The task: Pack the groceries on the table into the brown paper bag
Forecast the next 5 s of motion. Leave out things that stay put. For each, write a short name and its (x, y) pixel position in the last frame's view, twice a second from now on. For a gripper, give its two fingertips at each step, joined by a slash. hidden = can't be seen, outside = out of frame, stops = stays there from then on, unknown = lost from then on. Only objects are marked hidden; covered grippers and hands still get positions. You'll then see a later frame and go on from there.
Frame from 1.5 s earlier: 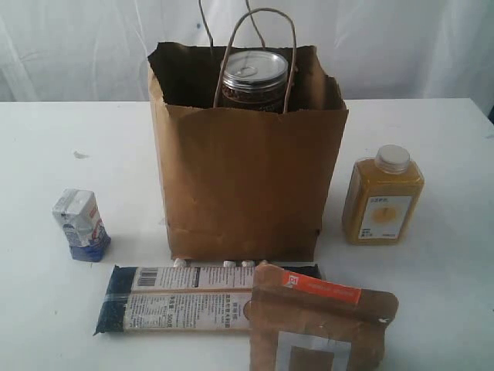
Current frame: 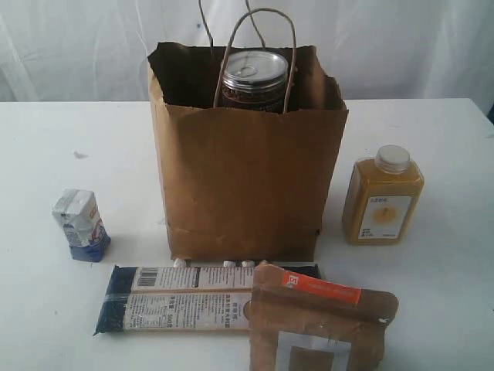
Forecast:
yellow bottle with white cap: (383, 198) (383, 198) (383, 198) (383, 198) (383, 198) (383, 198) (387, 199) (394, 202) (416, 162) (420, 94) (382, 2)
robot's right gripper: outside outside outside outside (400, 194)/(432, 138) (401, 197)/(412, 137) (386, 222)/(391, 171) (392, 220)/(400, 186) (410, 177)/(432, 144) (444, 125)/(478, 90) outside

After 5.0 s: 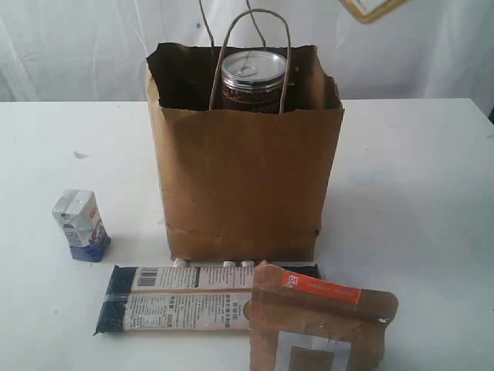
yellow bottle with white cap: (382, 2) (264, 3) (193, 15) (192, 43) (204, 63) (206, 78) (210, 107) (209, 129) (207, 134) hidden hidden
dark jar with silver lid: (253, 91) (253, 91) (253, 91) (256, 91) (263, 90) (264, 91) (269, 90) (269, 89) (264, 89) (253, 89) (254, 88)
robot's right gripper: outside outside (186, 11)/outside (172, 48)/(208, 11) (182, 47)/(224, 17) (193, 67)/(236, 40) (179, 111)/(218, 86) (175, 137)/(213, 114) (170, 134)/(210, 111) (147, 93)/(201, 65) (149, 65)/(203, 40)

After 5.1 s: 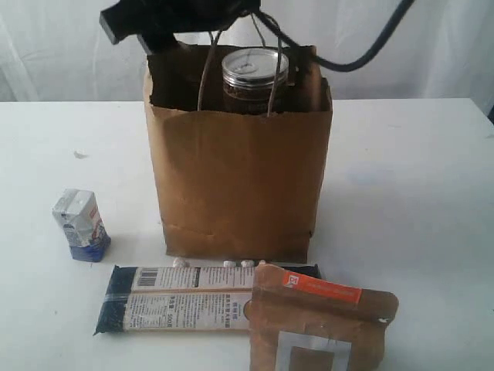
robot's right gripper: (147, 46)/(203, 22) outside outside (199, 42)/(235, 21) outside (453, 263)/(489, 234) (357, 227)/(389, 207) (349, 215)/(380, 190) (386, 222)/(413, 217) (487, 274)/outside (471, 304)/outside

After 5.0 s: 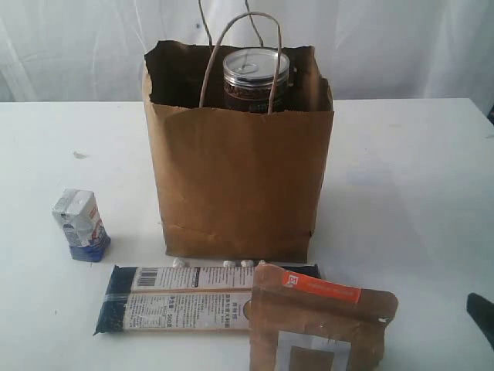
small blue and white carton: (82, 226) (82, 226) (82, 226) (82, 226) (82, 226) (82, 226) (82, 226) (82, 226) (72, 219) (47, 203) (38, 126)
robot's left gripper: outside outside outside outside outside outside outside (15, 198)/(88, 206) (43, 215)/(109, 222) (55, 216)/(92, 221) (7, 76)/(53, 80)
robot's right gripper: (471, 304)/outside (481, 289)/outside outside stops

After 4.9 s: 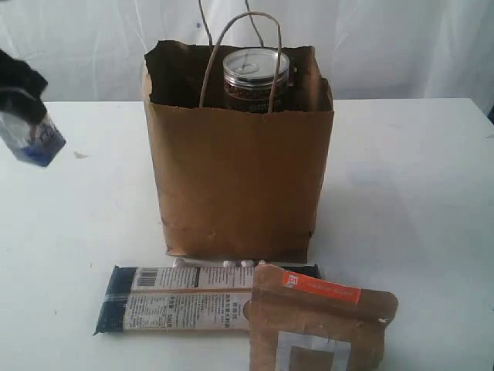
small blue and white carton: (28, 132) (77, 102) (126, 72) (167, 52) (175, 72) (184, 93) hidden hidden hidden hidden hidden
robot's left gripper: (4, 110)/(50, 115) outside outside (157, 44)/(189, 46) (164, 89)/(196, 99) (167, 81)/(210, 91) (154, 41)/(200, 51) (143, 35)/(190, 46) (91, 28)/(94, 29) (47, 10)/(51, 10) (15, 173)/(18, 174)

